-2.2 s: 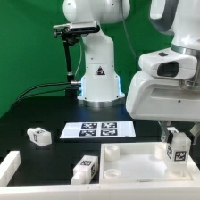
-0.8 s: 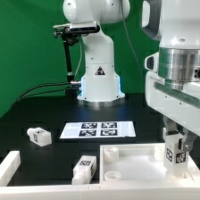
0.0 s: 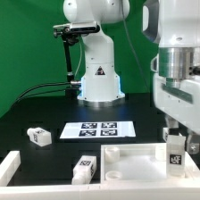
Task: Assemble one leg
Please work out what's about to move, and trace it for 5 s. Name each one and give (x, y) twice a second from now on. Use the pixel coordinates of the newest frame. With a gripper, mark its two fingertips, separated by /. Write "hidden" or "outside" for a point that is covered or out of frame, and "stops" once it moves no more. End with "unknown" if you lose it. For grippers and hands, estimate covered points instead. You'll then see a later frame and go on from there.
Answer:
gripper: (177, 139)/(189, 149) (162, 142)/(192, 151) (162, 143)/(198, 150) (172, 144)/(186, 149) (182, 144)/(187, 150) (185, 144)/(189, 153) (171, 143)/(198, 153) (162, 146)/(198, 151) (171, 147)/(185, 151) (171, 147)/(174, 153) (169, 143)/(177, 154)

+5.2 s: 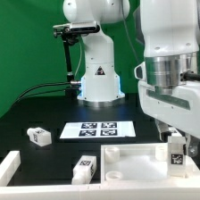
gripper: (167, 143)/(186, 153) (159, 145)/(192, 152) (161, 148)/(196, 152) (171, 148)/(183, 153) (179, 148)/(181, 154) (168, 146)/(191, 155) (159, 149)/(195, 154) (163, 150)/(194, 152) (170, 150)/(185, 154) (175, 149)/(177, 155) (176, 146)/(184, 157)

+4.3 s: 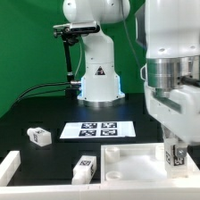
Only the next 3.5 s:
gripper: (172, 148)/(179, 154) (177, 149)/(178, 155) (168, 147)/(193, 157) (159, 150)/(196, 154) (168, 152)/(184, 154) (170, 151)/(180, 155) (177, 150)/(176, 156) (176, 151)/(174, 157)

